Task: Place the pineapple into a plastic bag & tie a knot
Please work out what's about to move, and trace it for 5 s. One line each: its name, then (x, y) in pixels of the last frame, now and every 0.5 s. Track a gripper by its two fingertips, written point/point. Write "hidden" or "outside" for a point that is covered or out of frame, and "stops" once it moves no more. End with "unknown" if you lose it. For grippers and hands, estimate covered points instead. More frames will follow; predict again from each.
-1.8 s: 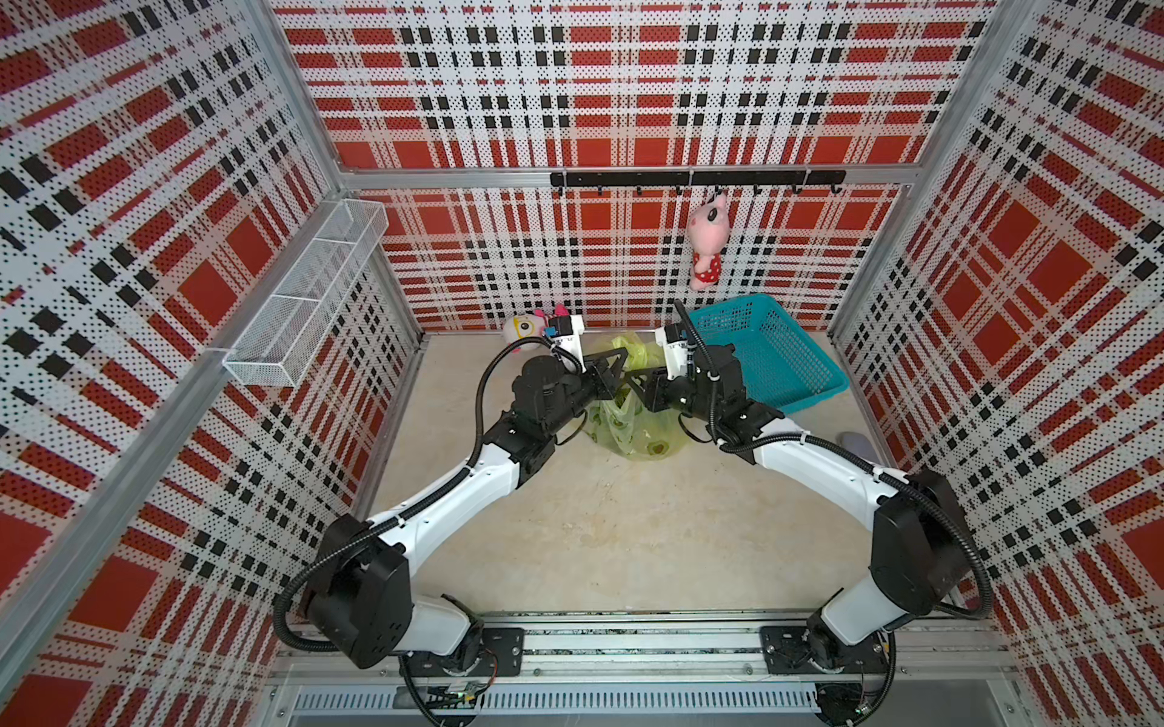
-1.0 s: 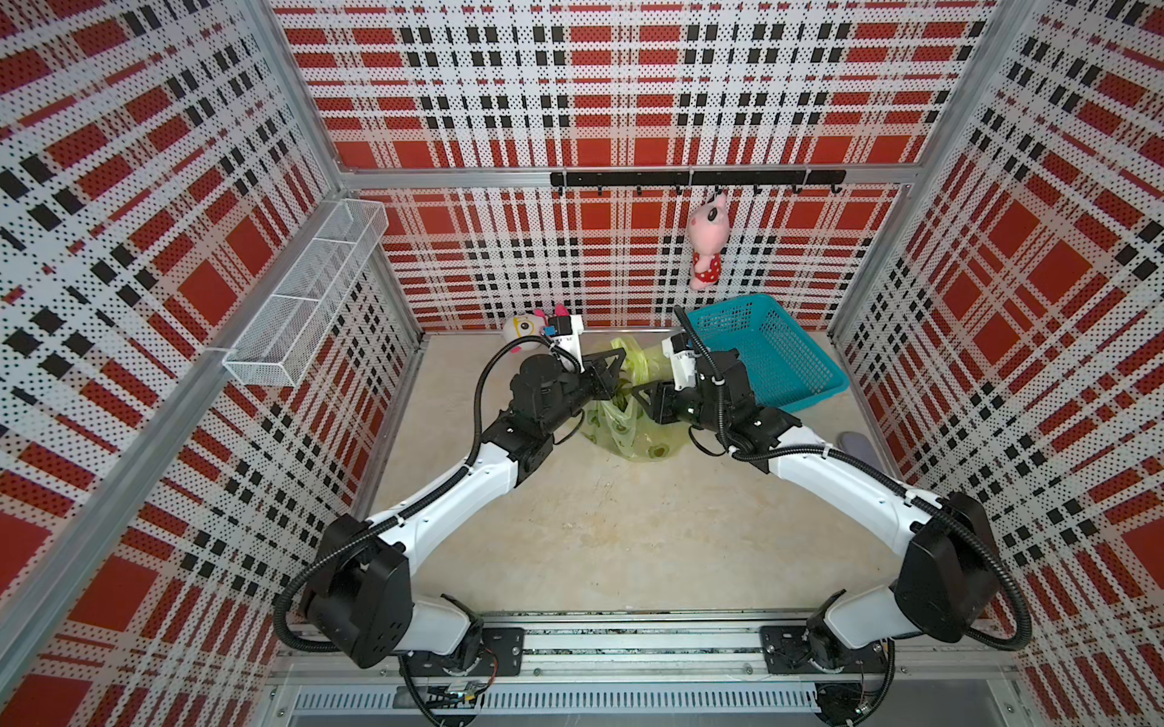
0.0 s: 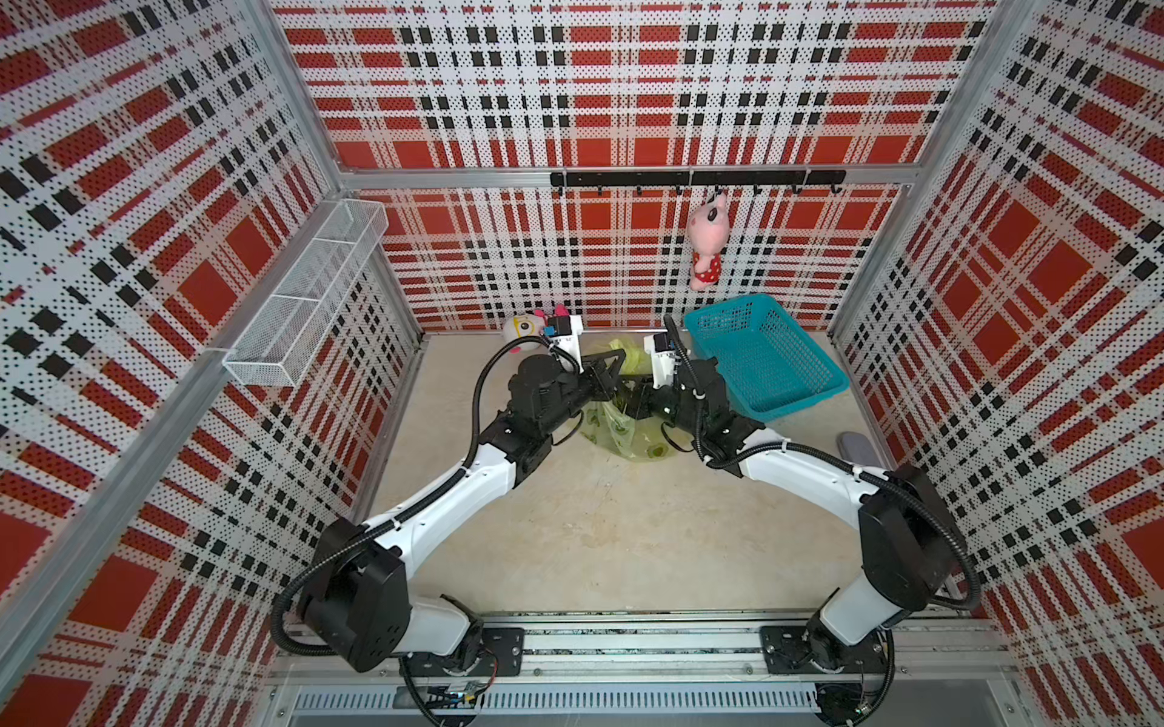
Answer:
robot's left gripper: (622, 353)/(623, 353) (618, 362)/(619, 362) (617, 361)/(618, 361) (615, 362)/(616, 361) (607, 363)/(608, 363) (571, 346)/(594, 349) (575, 337)/(609, 360) (606, 339)/(623, 353) (613, 360)/(614, 361) (613, 382)/(614, 382) (615, 383)/(615, 384)
robot's right gripper: (615, 379)/(616, 379) (632, 353)/(633, 353) (614, 364)/(615, 364) (639, 356)/(640, 356) (645, 354)/(646, 354) (639, 354)/(640, 354) (637, 353)/(638, 353) (640, 352)/(641, 352) (638, 353)/(639, 353) (622, 378)/(622, 378) (606, 354)/(606, 353)

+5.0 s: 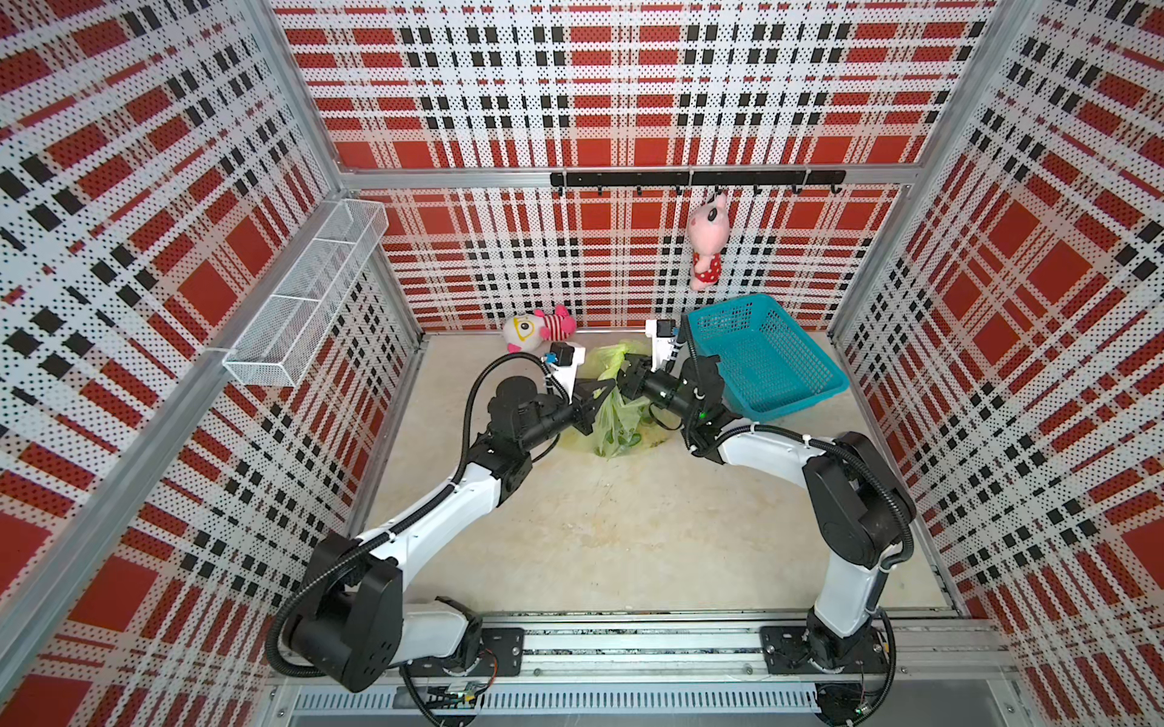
robot's left gripper: (615, 383)/(615, 384) (613, 389)/(617, 391) (577, 349)/(595, 356) (627, 383)/(633, 386) (637, 395)/(638, 396) (602, 388)/(610, 395) (570, 354)/(579, 358) (620, 380)/(621, 381) (590, 374)/(601, 380) (579, 347)/(589, 347) (587, 352)/(597, 349)

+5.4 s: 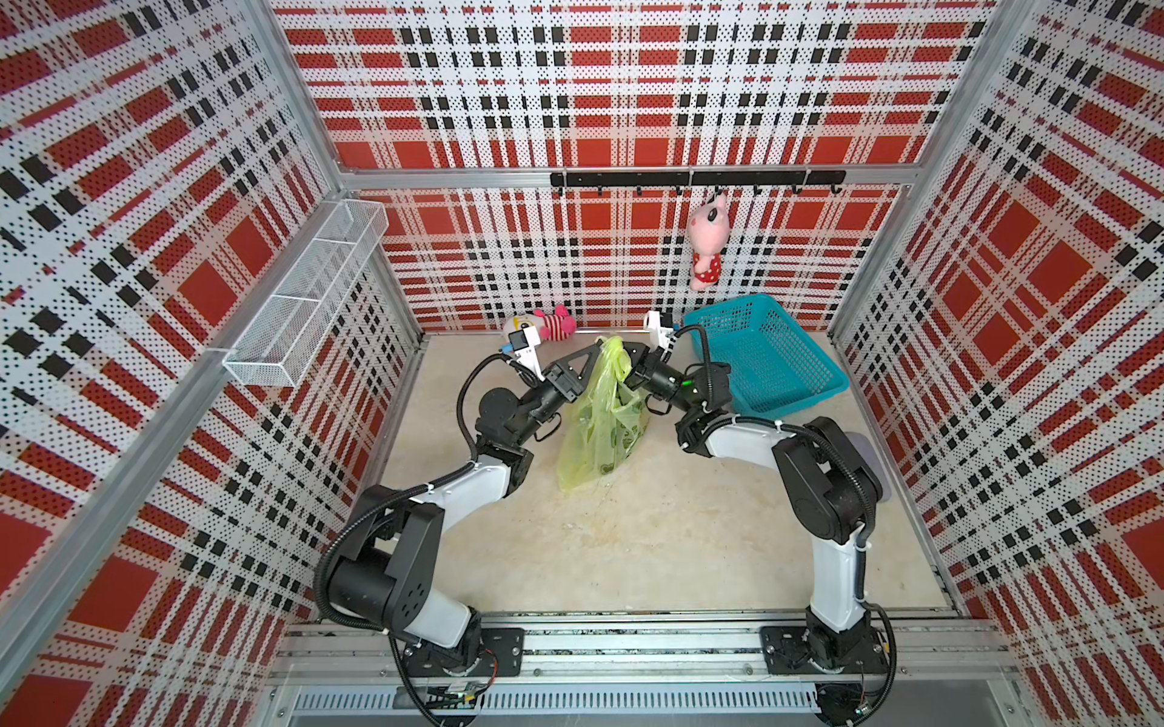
robot's left gripper: (595, 350)/(599, 349) (594, 348)/(598, 347) (595, 347)/(595, 347) (580, 345)/(581, 345) (576, 349)/(576, 349) (577, 354)/(578, 354) (578, 351)/(579, 351) (565, 349)/(566, 349) (540, 364)/(541, 364) (525, 350)/(526, 350) (522, 401)/(523, 401)
robot's right gripper: (597, 343)/(597, 343) (598, 342)/(597, 343) (598, 342)/(598, 343) (601, 354)/(601, 355) (631, 371)/(631, 375) (620, 355)/(640, 354) (613, 372)/(619, 371) (637, 370)/(638, 370) (651, 379)/(653, 379) (661, 359)/(662, 360) (681, 400)/(682, 401)

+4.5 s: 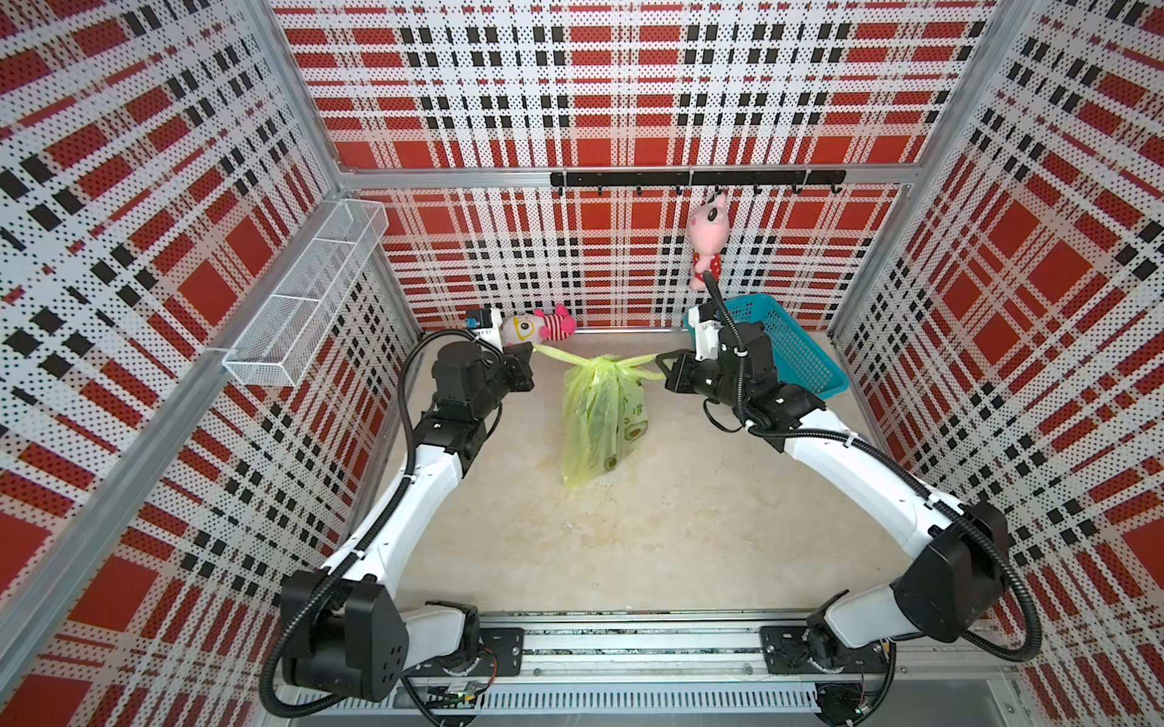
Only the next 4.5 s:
robot's left gripper: (525, 345)/(526, 345) (523, 407)/(523, 407) (511, 359)/(512, 359) (522, 410)/(523, 410) (517, 371)/(533, 368) (444, 369)/(487, 350) (413, 449)/(455, 421) (419, 451)/(463, 431) (438, 431)/(483, 419) (440, 429)/(486, 417)
robot's right gripper: (662, 357)/(663, 357) (681, 403)/(682, 403) (680, 362)/(681, 362) (689, 400)/(690, 401) (677, 376)/(700, 376) (756, 357)/(807, 365) (795, 423)/(845, 440) (768, 426)/(816, 431) stops

